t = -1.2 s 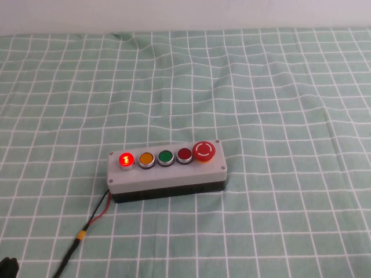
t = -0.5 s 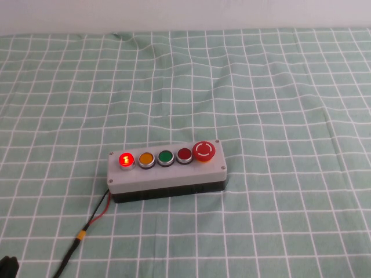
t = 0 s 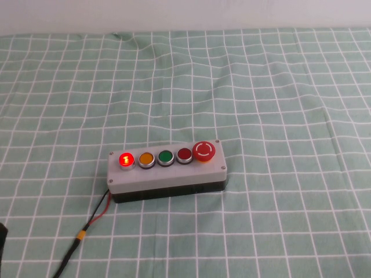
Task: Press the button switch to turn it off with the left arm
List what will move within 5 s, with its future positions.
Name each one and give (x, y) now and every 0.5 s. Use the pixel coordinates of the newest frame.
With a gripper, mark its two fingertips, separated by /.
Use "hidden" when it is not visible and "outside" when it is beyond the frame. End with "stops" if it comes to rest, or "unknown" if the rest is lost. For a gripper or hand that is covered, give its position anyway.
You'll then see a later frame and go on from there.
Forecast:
robot's left gripper: outside outside outside outside (27, 110)/(27, 110) (100, 132)/(100, 132) (126, 156)/(126, 156) (130, 162)/(130, 162) (109, 123)/(109, 123) (1, 102)/(1, 102) outside

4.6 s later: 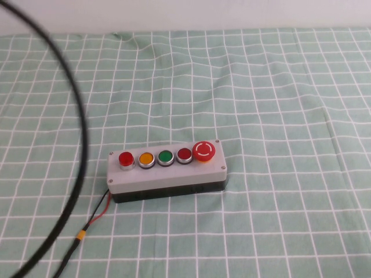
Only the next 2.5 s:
robot's left gripper: outside outside outside outside (13, 231)/(13, 231) (21, 270)/(21, 270)

